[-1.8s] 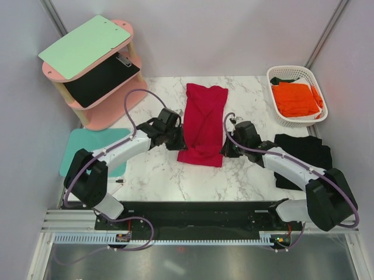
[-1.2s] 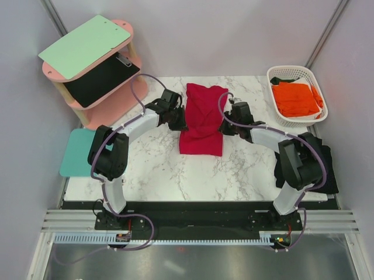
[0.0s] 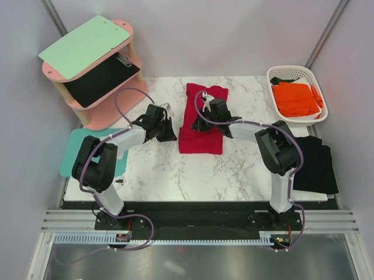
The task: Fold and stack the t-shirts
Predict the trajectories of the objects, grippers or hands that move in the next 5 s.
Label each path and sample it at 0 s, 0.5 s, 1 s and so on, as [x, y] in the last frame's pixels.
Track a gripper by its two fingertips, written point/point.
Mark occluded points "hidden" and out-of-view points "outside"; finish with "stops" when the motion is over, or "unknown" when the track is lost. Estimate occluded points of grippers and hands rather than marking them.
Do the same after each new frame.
red t-shirt: [203, 119] [203, 119] [203, 119] [203, 118] [203, 118] [203, 118] [203, 122] [203, 126] [203, 130] [206, 127] [208, 123]
robot's left gripper: [176, 139]/[176, 139] [180, 142]/[180, 142] [182, 141]/[182, 141] [183, 140]/[183, 140] [184, 139]/[184, 139] [171, 140]/[185, 138] [172, 142]/[183, 141] [180, 145]/[180, 145] [179, 160]/[179, 160] [184, 158]/[184, 158] [192, 116]/[192, 116]
robot's right gripper: [192, 128]/[192, 128] [187, 137]/[187, 137] [183, 140]/[183, 140] [187, 132]/[187, 132] [199, 113]/[199, 113] [208, 111]/[224, 111] [218, 141]/[231, 145] [209, 152]/[209, 152] [215, 165]/[215, 165] [222, 169]/[222, 169] [223, 127]/[224, 127]

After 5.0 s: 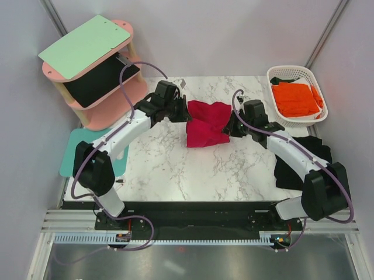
red t-shirt: [208, 123] [209, 121] [208, 110] [210, 106] [212, 107] [206, 118] [196, 135] [195, 138] [194, 137] [193, 135] [193, 133]
robot's left gripper: [191, 120]/[191, 120] [192, 103]/[192, 103] [188, 90]/[193, 89] [180, 119]/[193, 115] [200, 123]/[200, 123] [192, 135]/[192, 135] [171, 159]/[184, 157] [170, 131]/[179, 130] [174, 129]/[174, 129] [173, 127]/[173, 127] [170, 127]/[176, 126]
robot's right gripper: [223, 132]/[223, 132] [219, 113]/[220, 113] [218, 95]/[219, 95] [215, 83]/[228, 87] [225, 89]/[240, 94] [225, 109]/[240, 114] [218, 117]/[232, 121] [202, 115]/[213, 117] [205, 119]/[207, 120] [204, 113]/[204, 113] [203, 106]/[214, 110]

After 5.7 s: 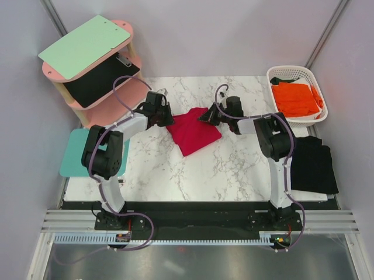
red t-shirt: [193, 131] [193, 129] [194, 127] [193, 127] [192, 128] [192, 128] [192, 128] [192, 128] [191, 128] [189, 129] [185, 129]
black folded t-shirt: [306, 163] [306, 163] [306, 163] [306, 163] [306, 163] [306, 163] [306, 164] [294, 158] [263, 146] [246, 139] [244, 138]
robot's left gripper: [175, 123]/[175, 123] [178, 122]/[178, 122] [175, 122]/[175, 122] [171, 126]/[171, 126] [179, 131]/[180, 131] [187, 140]/[192, 139] [187, 140]/[192, 140] [182, 140]/[191, 139] [165, 133]/[181, 131] [165, 145]/[179, 140] [178, 141]/[180, 139]
robot's right gripper: [199, 119]/[199, 119] [198, 123]/[198, 123] [202, 118]/[202, 118] [219, 110]/[219, 110] [228, 106]/[246, 108] [261, 139]/[278, 137] [280, 150]/[284, 150] [275, 151]/[275, 151] [234, 137]/[234, 137] [221, 132]/[221, 132] [206, 131]/[223, 128]

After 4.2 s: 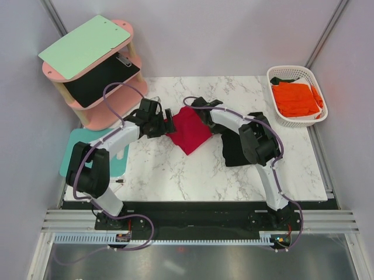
red t-shirt: [191, 128] [187, 129] [184, 130] [180, 133] [177, 135] [176, 135] [176, 135] [177, 137] [192, 137] [222, 133] [239, 132]
robot's left gripper: [161, 135]/[176, 131] [169, 143]/[182, 138] [180, 140]/[180, 140] [170, 144]/[170, 144] [166, 147]/[166, 147] [165, 147]/[165, 147] [165, 147]/[165, 147] [159, 149]/[169, 144] [153, 146]/[166, 140] [153, 148]/[166, 142] [153, 150]/[166, 144]
robot's right gripper: [224, 133]/[224, 133] [219, 132]/[222, 131] [203, 132]/[219, 128] [198, 118]/[213, 117] [186, 112]/[197, 113] [185, 122]/[196, 124] [180, 129]/[190, 130] [182, 136]/[182, 136] [202, 133]/[202, 133] [228, 130]/[228, 130] [256, 128]/[256, 128]

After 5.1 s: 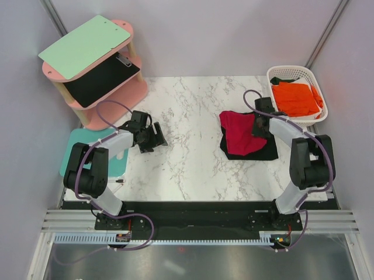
robot's left gripper: [154, 150]/[167, 144] [158, 149]/[172, 144] [209, 126]/[209, 126] [234, 124]/[234, 124] [238, 137]/[238, 137] [231, 142]/[231, 142] [233, 137]/[233, 137] [244, 149]/[244, 149] [238, 161]/[238, 161] [235, 163]/[235, 163] [238, 130]/[238, 130]
robot's right gripper: [257, 136]/[257, 136] [256, 135]/[274, 140] [250, 127]/[250, 127] [258, 138]/[258, 138] [260, 140]/[260, 140] [260, 139]/[260, 139] [257, 124]/[257, 124] [241, 114]/[241, 114] [240, 118]/[240, 118] [243, 112]/[243, 112] [242, 125]/[242, 125]

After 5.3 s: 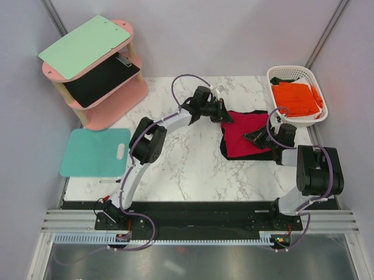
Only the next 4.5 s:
red t-shirt: [247, 134] [247, 134] [247, 134] [247, 134] [247, 134] [247, 135] [252, 145] [253, 148] [253, 149] [258, 151]
black folded t-shirt: [248, 136] [248, 136] [248, 136] [248, 136] [248, 136] [249, 137] [253, 146] [254, 150] [254, 150] [258, 152]
robot's left gripper: [234, 122]/[234, 122] [232, 124]/[232, 124] [226, 126]/[226, 126] [214, 129]/[214, 129] [188, 137]/[201, 136] [185, 139]/[199, 139] [184, 140]/[198, 140] [183, 143]/[197, 143] [181, 144]/[195, 144] [178, 144]/[195, 144]
robot's right gripper: [243, 135]/[243, 135] [252, 142]/[252, 142] [257, 146]/[257, 146] [252, 123]/[252, 123] [232, 112]/[232, 112] [235, 115]/[235, 115] [241, 125]/[241, 125] [231, 121]/[231, 121] [215, 134]/[215, 134] [229, 142]/[229, 142]

